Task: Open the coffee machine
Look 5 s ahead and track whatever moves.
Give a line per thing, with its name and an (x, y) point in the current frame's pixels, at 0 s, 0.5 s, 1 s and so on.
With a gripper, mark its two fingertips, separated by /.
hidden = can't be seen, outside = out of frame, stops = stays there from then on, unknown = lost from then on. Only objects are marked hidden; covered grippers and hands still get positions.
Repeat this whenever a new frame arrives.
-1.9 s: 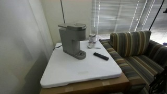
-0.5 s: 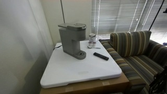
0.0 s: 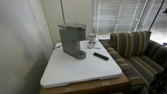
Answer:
gripper: outside outside outside (133, 2)/(123, 3) (124, 10)/(110, 9) (110, 19)/(97, 16) (110, 20)/(96, 17) (104, 31)/(91, 28) (99, 34)/(90, 32) (93, 33)/(90, 32) (89, 33)/(89, 33)

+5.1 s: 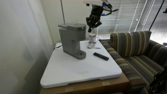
gripper: (89, 33)/(89, 33) (89, 33)/(89, 33) (88, 33)/(88, 33) (86, 32)/(86, 32) (86, 31)/(86, 31) (88, 27)/(88, 27) (88, 28)/(88, 28) (89, 29)/(89, 29) (88, 30)/(88, 30) (87, 30)/(87, 30) (87, 29)/(87, 29)

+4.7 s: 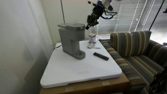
gray coffee machine lid: (76, 27) (75, 26) (75, 25) (75, 25) (75, 25) (75, 25) (75, 25) (75, 25) (75, 25) (74, 24) (74, 23)
gripper: (87, 30)/(87, 30) (86, 27)/(86, 27) (85, 21)/(85, 21) (86, 22)/(86, 22) (88, 21)/(88, 21) (86, 22)/(86, 22) (86, 24)/(86, 24) (85, 24)/(85, 24) (84, 23)/(84, 23) (84, 21)/(84, 21) (83, 18)/(83, 18)

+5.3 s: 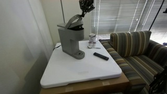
gray coffee machine lid: (74, 22) (74, 21) (74, 20) (73, 20) stops
gripper: (83, 17)/(83, 17) (81, 14)/(81, 14) (80, 13)/(80, 13) (79, 13)/(79, 13) (79, 12)/(78, 12) (78, 12)/(78, 12) (77, 12)/(77, 12) stops

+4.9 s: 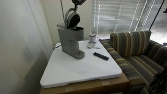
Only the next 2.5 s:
gripper: (76, 11)/(76, 11) (78, 12)/(78, 12) (81, 10)/(81, 10) (87, 7)/(85, 7) (91, 4)/(82, 4) (93, 3)/(80, 2)

